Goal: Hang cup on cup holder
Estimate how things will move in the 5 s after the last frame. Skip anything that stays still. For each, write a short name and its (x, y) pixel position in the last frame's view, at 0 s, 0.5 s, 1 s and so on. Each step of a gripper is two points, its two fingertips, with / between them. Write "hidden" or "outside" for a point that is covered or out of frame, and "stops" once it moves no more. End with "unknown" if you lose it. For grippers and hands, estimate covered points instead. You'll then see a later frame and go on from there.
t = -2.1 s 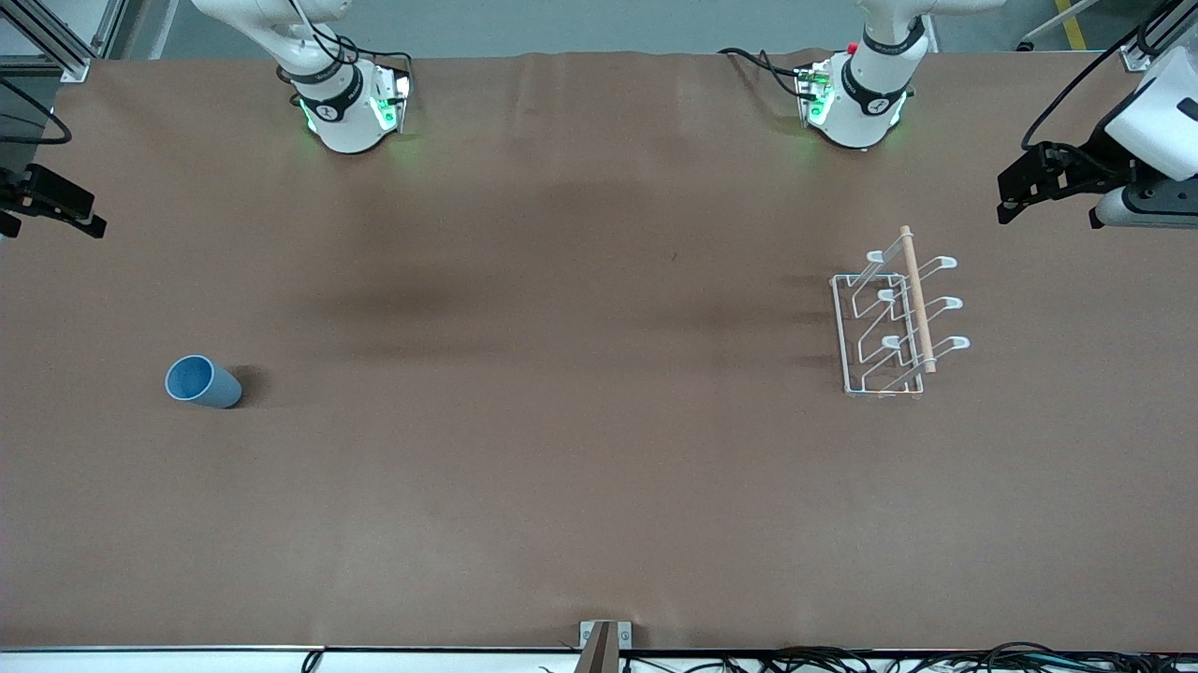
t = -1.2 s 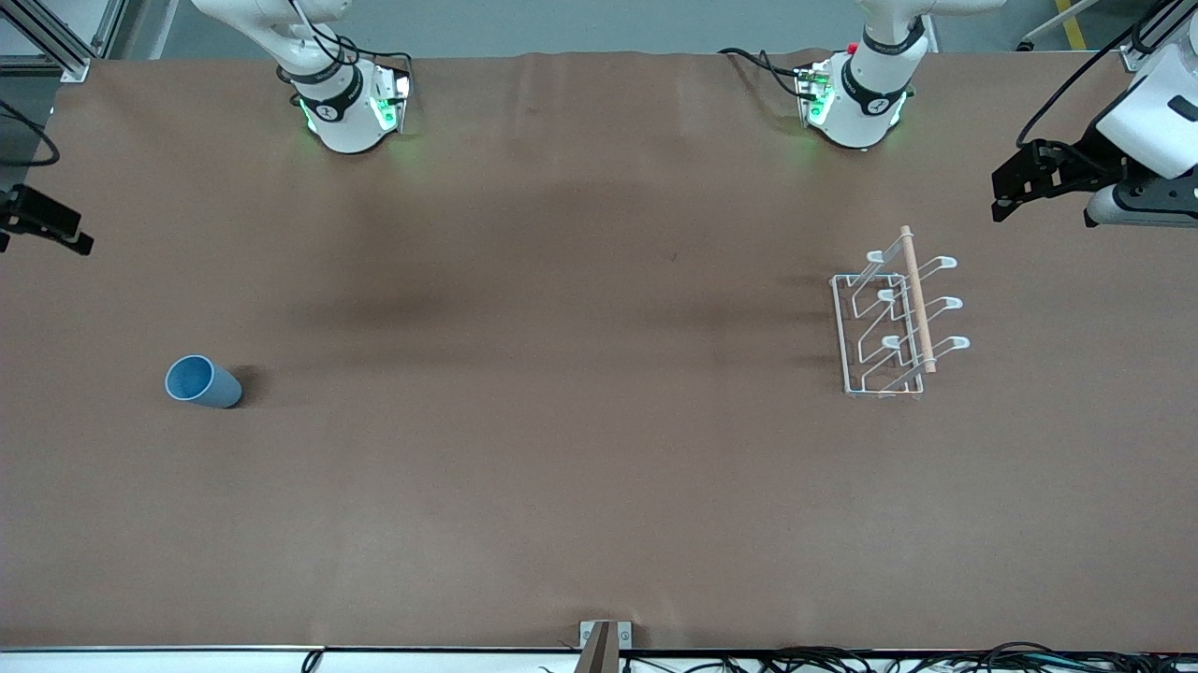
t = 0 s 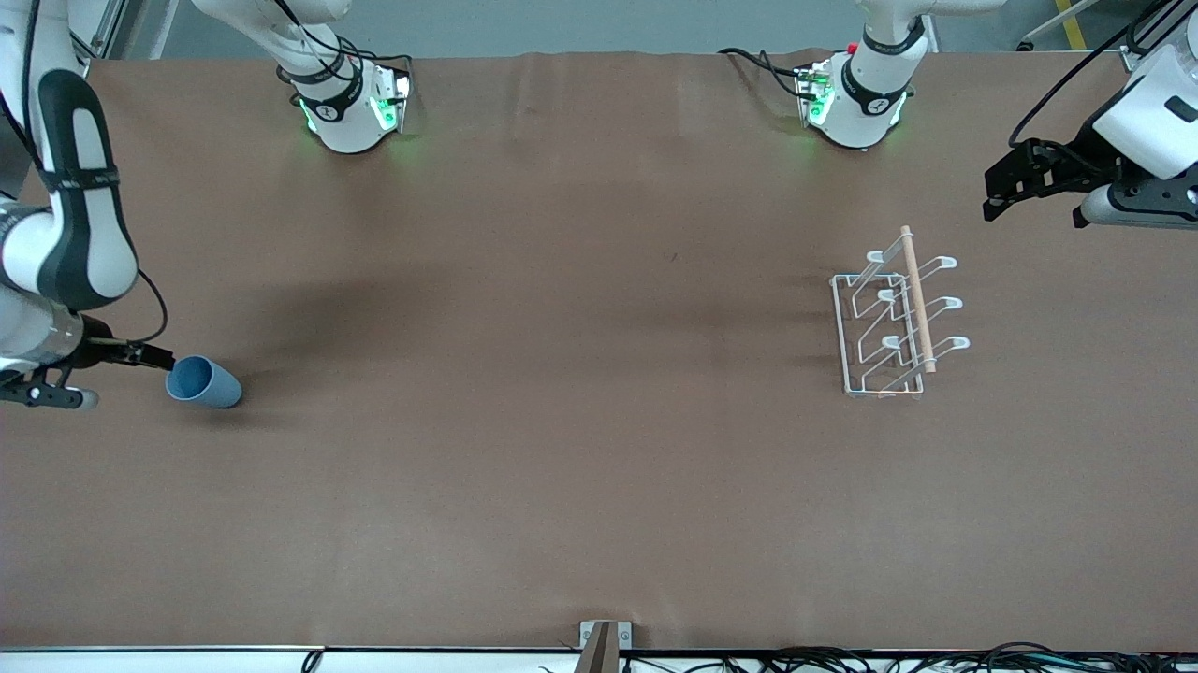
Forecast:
blue cup: (202, 381) (202, 381) (203, 378) (215, 369) (249, 349) (345, 296) (385, 266) (421, 236) (437, 228) stops
robot's left gripper: (989, 215)/(1072, 221) (986, 214)/(1069, 221) (983, 214)/(1065, 221) (977, 216)/(1058, 224) (935, 204)/(1018, 218) (768, 153)/(843, 189) (597, 163)/(659, 211) (495, 162)/(547, 216) (443, 193)/(488, 244) (432, 199)/(475, 249) (422, 211)/(460, 263)
robot's right gripper: (111, 354)/(165, 362) (146, 365)/(193, 375) (167, 369)/(186, 373) (173, 367)/(176, 367) (211, 346)/(214, 346) (315, 298)/(317, 298) (374, 260)/(374, 258) (405, 247)/(405, 245) (422, 240)/(422, 239) stops

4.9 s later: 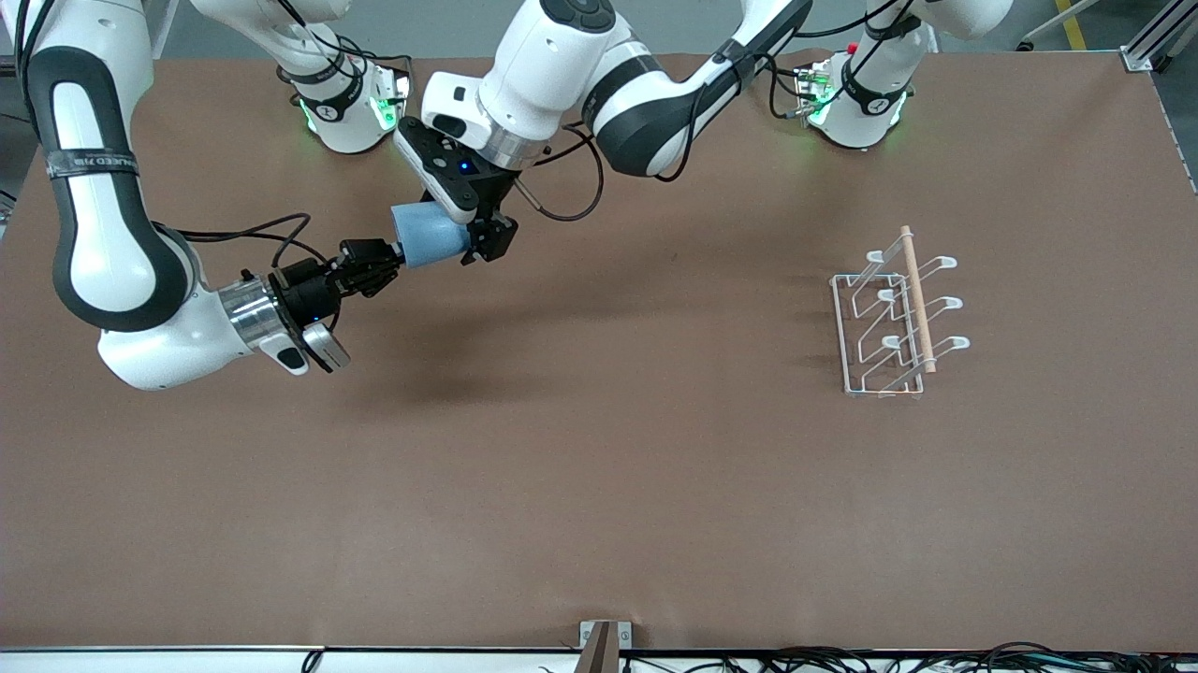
blue cup: (438, 230) (434, 238) (444, 248) (522, 274) (655, 310) (800, 332) (870, 320) (891, 335) (896, 337) (891, 334) (887, 332)
robot's left gripper: (424, 209)/(463, 260) (417, 223)/(449, 268) (432, 237)/(459, 277) (509, 264)/(536, 299) (648, 294)/(677, 326) (807, 317)/(831, 352) (885, 309)/(894, 352) (910, 318)/(907, 367) (924, 314)/(926, 359) (916, 313)/(920, 355) (906, 314)/(911, 357)
robot's right gripper: (423, 244)/(423, 242) (422, 251)/(421, 249) (422, 250)/(418, 236) (402, 265)/(396, 237) (303, 309)/(323, 280) (195, 323)/(239, 302) (98, 316)/(165, 313) (46, 276)/(119, 275) (47, 255)/(123, 254) (54, 242)/(131, 244) (43, 247)/(119, 251)

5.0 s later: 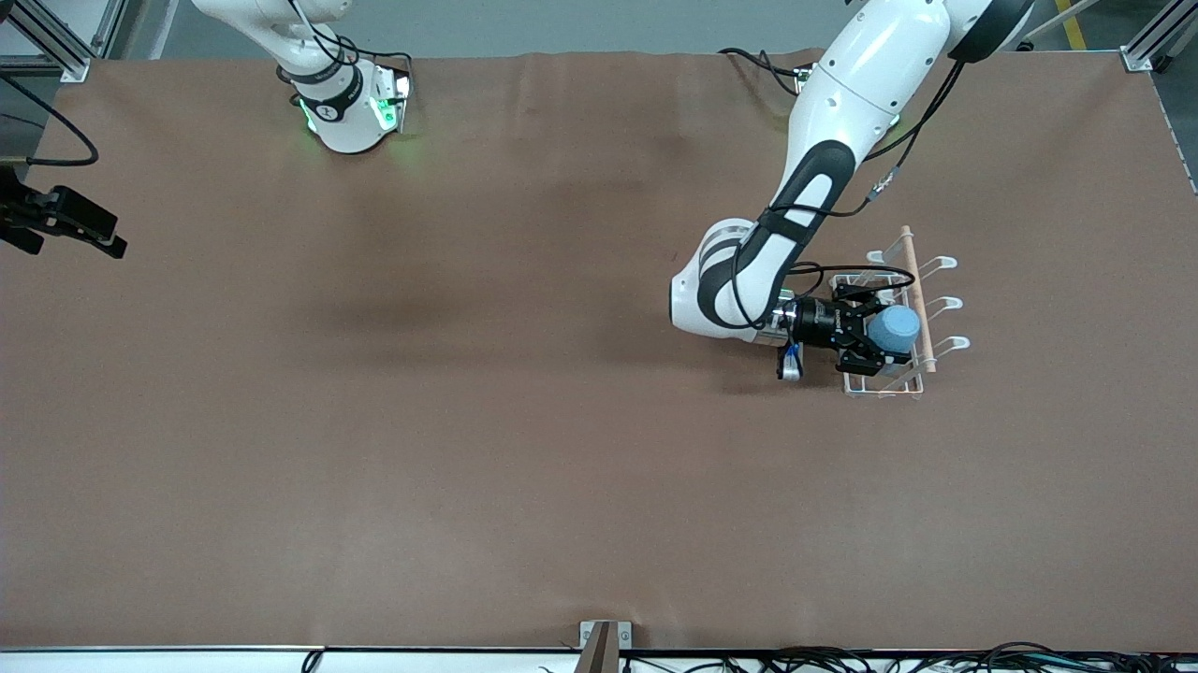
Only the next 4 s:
blue cup: (887, 331) (870, 352) stops
robot's left gripper: (906, 315)/(912, 357) (864, 299)/(892, 341) (779, 306)/(837, 321) (773, 294)/(845, 296) (897, 278)/(984, 278) (970, 243)/(1058, 246) (1026, 211)/(1116, 222) (994, 186)/(1080, 192) (990, 189)/(1075, 190)

